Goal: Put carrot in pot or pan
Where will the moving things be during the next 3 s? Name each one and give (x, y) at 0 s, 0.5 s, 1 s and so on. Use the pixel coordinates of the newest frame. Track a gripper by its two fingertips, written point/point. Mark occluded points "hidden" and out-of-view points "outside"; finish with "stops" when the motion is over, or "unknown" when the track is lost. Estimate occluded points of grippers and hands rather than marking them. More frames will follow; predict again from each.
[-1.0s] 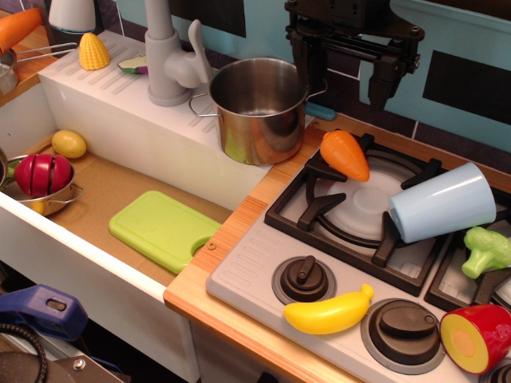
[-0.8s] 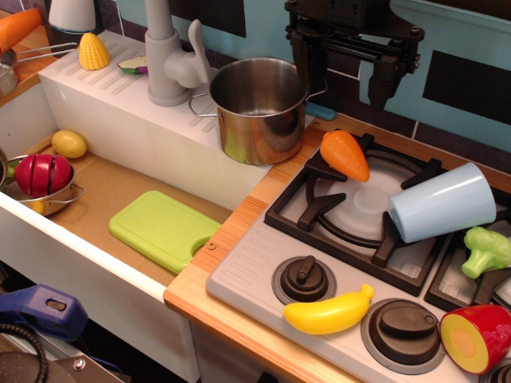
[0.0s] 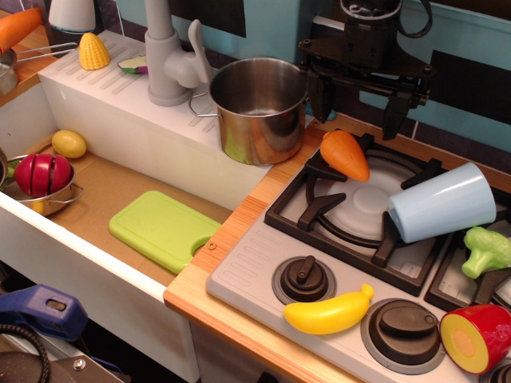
orange toy carrot: (345, 155) (345, 155) (345, 155) (341, 152) (348, 152) (331, 125) (313, 97)
black robot gripper: (322, 123)/(387, 140) (317, 131)/(380, 148) (307, 133)/(366, 149) (307, 154)/(364, 168) (323, 160)/(370, 168) (306, 131)/(352, 142) (288, 102)/(334, 117)

